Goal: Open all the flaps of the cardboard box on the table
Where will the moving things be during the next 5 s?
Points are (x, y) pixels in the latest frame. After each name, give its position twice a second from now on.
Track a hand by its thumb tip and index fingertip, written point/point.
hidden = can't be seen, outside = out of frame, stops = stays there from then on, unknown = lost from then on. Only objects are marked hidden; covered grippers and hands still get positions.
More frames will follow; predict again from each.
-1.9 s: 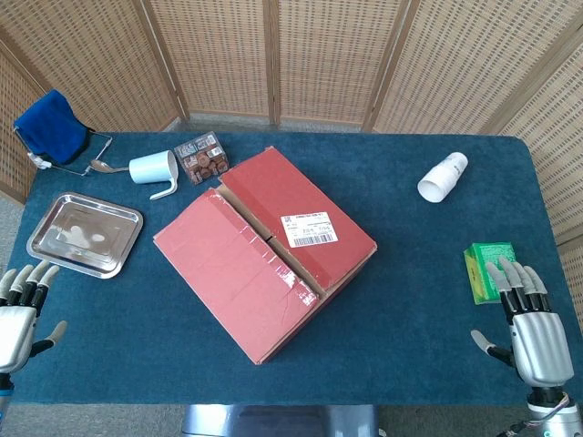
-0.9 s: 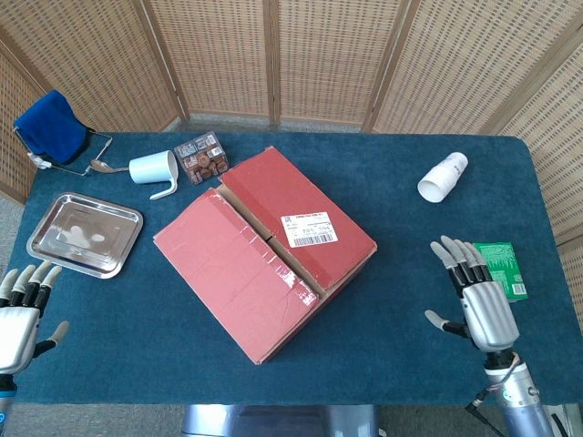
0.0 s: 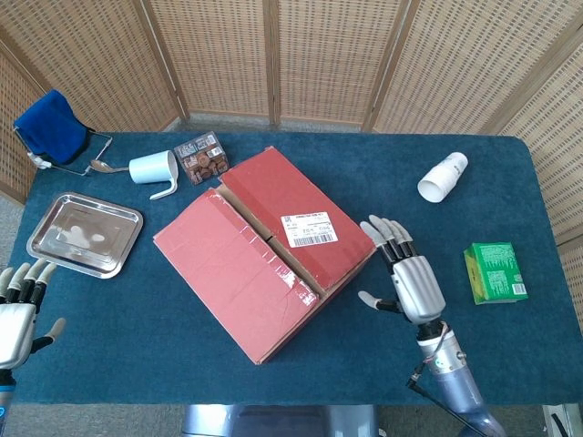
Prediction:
red cardboard box: (264, 253) (264, 253) (264, 253) (264, 253) (264, 252) (265, 250) (266, 246) (271, 240) (269, 248) stops
left robot hand: (64, 320)/(55, 265) (61, 319)/(51, 264) (60, 318)/(49, 262) (60, 318)/(48, 262) (59, 317)/(48, 262) (60, 317)/(48, 261) (60, 317)/(49, 261) (60, 317)/(48, 261) (60, 317)/(48, 261) (59, 315)/(45, 260) (60, 307)/(48, 249)
right robot hand: (360, 293)/(362, 223) (337, 290)/(337, 218) (326, 290)/(326, 218) (330, 283)/(327, 208) (336, 254)/(340, 191) (351, 231)/(355, 175) (362, 218)/(355, 166) (375, 204)/(362, 155) (383, 200)/(368, 153) (389, 229)/(381, 169) (424, 280)/(424, 213)

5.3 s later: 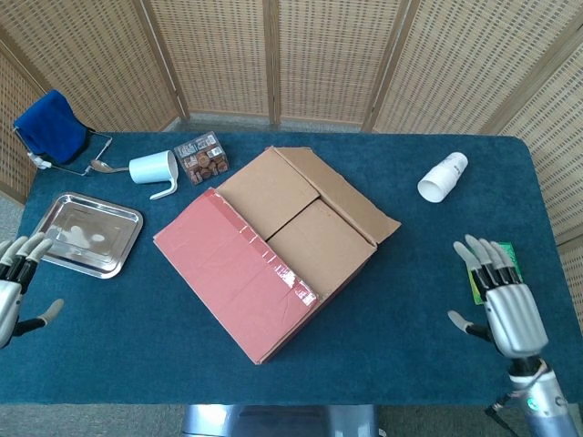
left robot hand: (62, 301)/(51, 241) (107, 272)/(114, 209) (165, 233)/(168, 197) (209, 199)/(209, 193) (250, 190)/(242, 191) (273, 193)/(257, 194) (278, 200)/(255, 207) (273, 203)/(245, 211) (270, 204)/(241, 211) (270, 203)/(239, 208) (269, 203)/(238, 206)
right robot hand: (449, 313)/(455, 243) (467, 330)/(482, 261) (469, 333)/(483, 265) (466, 334)/(480, 265) (465, 334)/(480, 265) (469, 333)/(486, 263) (473, 331)/(492, 261) stops

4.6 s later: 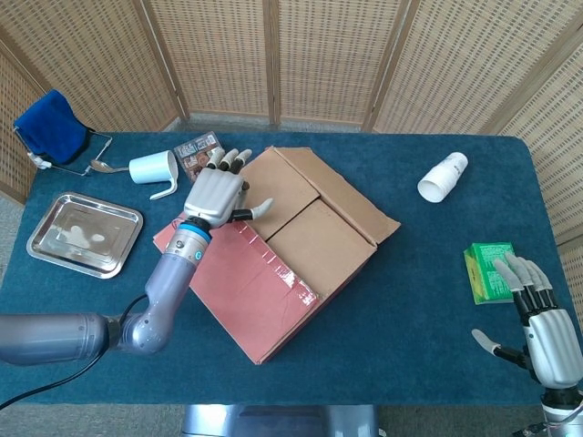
red cardboard box: (271, 249) (271, 249) (271, 249) (271, 249) (271, 249) (270, 249) (270, 249) (270, 249) (268, 251) (260, 258) (244, 274)
left robot hand: (271, 199)/(240, 204) (269, 203)/(237, 207) (264, 207)/(232, 211) (252, 208)/(220, 211) (243, 213)/(212, 217) (240, 234)/(206, 237) (240, 258)/(204, 262) (235, 268)/(200, 270) (231, 280)/(191, 278) (224, 294)/(183, 290) (206, 310)/(167, 302)

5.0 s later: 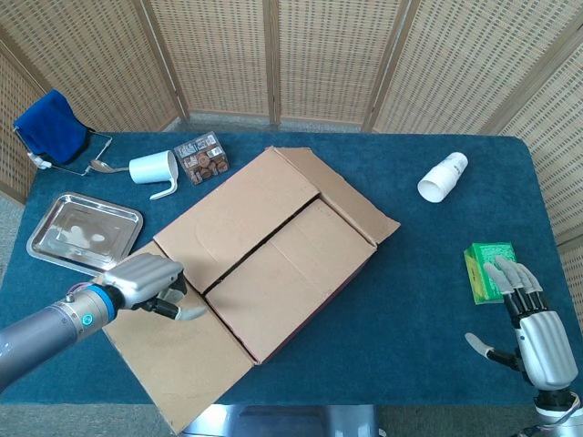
red cardboard box: (244, 274) (244, 274) (244, 274) (244, 274) (244, 274) (244, 274) (244, 273) (243, 272) (241, 265) stops
left robot hand: (206, 310)/(167, 302) (211, 288)/(182, 279) (218, 271)/(208, 256) (238, 271)/(242, 252) (257, 276)/(266, 259) (259, 273)/(270, 257) (246, 260)/(262, 241) (224, 233)/(239, 216) (173, 213)/(187, 188) (130, 204)/(137, 178) (135, 219)/(140, 191)

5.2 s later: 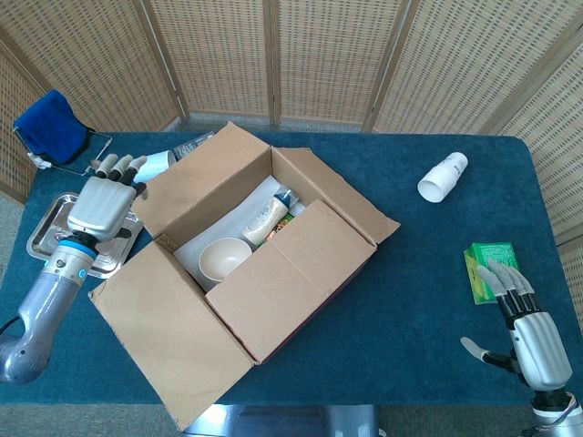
red cardboard box: (238, 265) (238, 265) (238, 265) (238, 265) (240, 265) (250, 264) stops
left robot hand: (142, 228)/(146, 198) (194, 259)/(205, 201) (238, 255)/(212, 239) (261, 266)/(233, 252) (284, 269)/(256, 252) (303, 268)/(275, 249) (317, 268)/(291, 247) (342, 279)/(318, 252) (368, 296)/(343, 263) (369, 308)/(349, 270) (364, 302)/(349, 261)

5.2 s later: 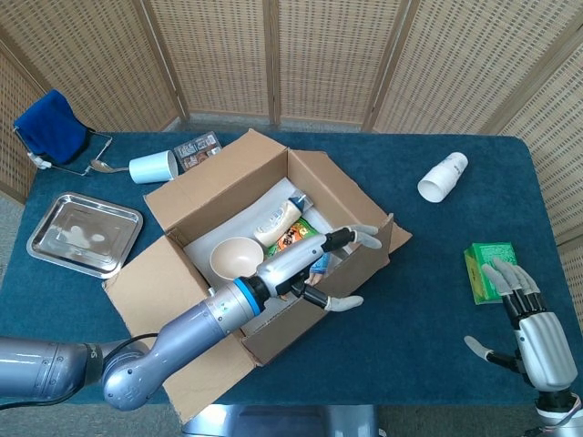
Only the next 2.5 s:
red cardboard box: (252, 265) (252, 265) (262, 271) (268, 277) stops
left robot hand: (363, 300)/(349, 258) (375, 311)/(366, 269) (379, 329)/(369, 288) (375, 336)/(364, 297) (312, 304)/(310, 259) (212, 249)/(224, 192)

